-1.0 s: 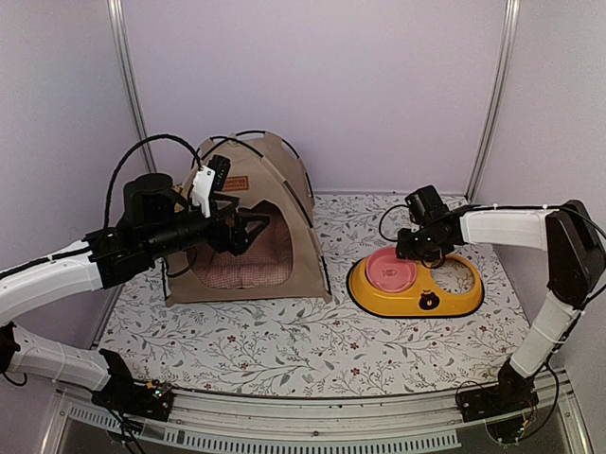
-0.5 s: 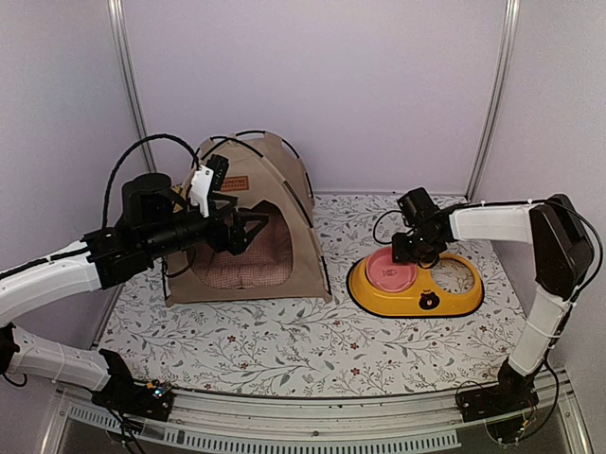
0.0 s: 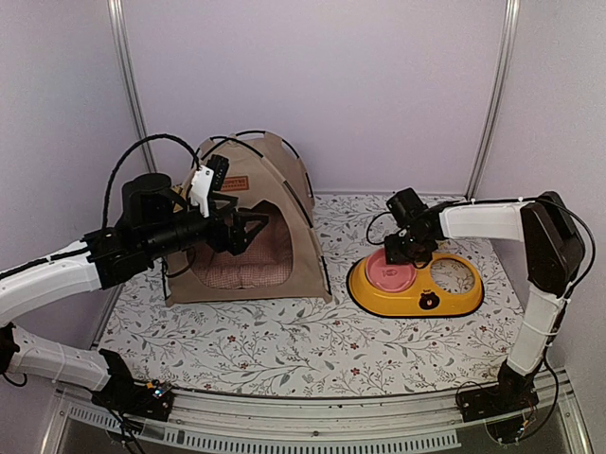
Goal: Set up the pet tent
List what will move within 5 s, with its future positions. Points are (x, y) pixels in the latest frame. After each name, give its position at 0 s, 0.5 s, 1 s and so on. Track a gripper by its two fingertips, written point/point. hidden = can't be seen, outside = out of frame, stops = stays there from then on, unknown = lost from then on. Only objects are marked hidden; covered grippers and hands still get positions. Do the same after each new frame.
cream bowl: (429, 230) (429, 230) (429, 230) (429, 230) (428, 232) (426, 234) (434, 228) (444, 240) (449, 258) (452, 270) (454, 272)
robot's left gripper: (238, 201)/(267, 219) (238, 201)/(268, 219) (237, 201)/(267, 219) (230, 196)/(259, 214) (227, 210)/(257, 226) (226, 211)/(256, 227) (227, 212)/(257, 228) (231, 212)/(261, 229) (232, 219)/(261, 237) stops
robot's right gripper: (390, 257)/(414, 256) (392, 259)/(420, 256) (416, 229)/(443, 233) (441, 226)/(462, 233) (437, 236)/(449, 240) (444, 236)/(446, 237) (452, 229)/(454, 230) (462, 225)/(465, 226) (469, 266)/(472, 267) (472, 273)/(475, 274) (474, 275)/(476, 276)

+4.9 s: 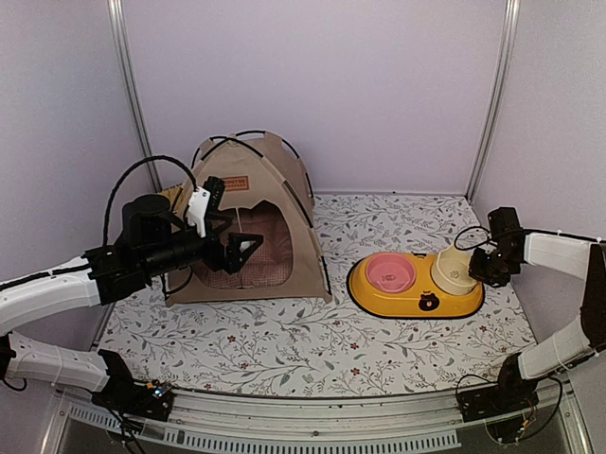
robot's left gripper: (233, 221)/(262, 239) (234, 222)/(263, 240) (234, 223)/(263, 240) (217, 227)/(250, 235) (168, 225)/(203, 222) (114, 214)/(144, 196) (107, 255)/(134, 234) (107, 258)/(136, 242) (122, 240)/(156, 234) (130, 234)/(164, 231) (130, 234)/(164, 232)
robot's right gripper: (474, 275)/(476, 276) (473, 275)/(477, 277) (467, 272)/(481, 277) (459, 240)/(488, 253) (458, 215)/(486, 229) (462, 200)/(490, 213) (453, 215)/(482, 221) (463, 226)/(493, 230) (461, 235)/(491, 236) (459, 230)/(490, 229) (459, 232)/(489, 231)

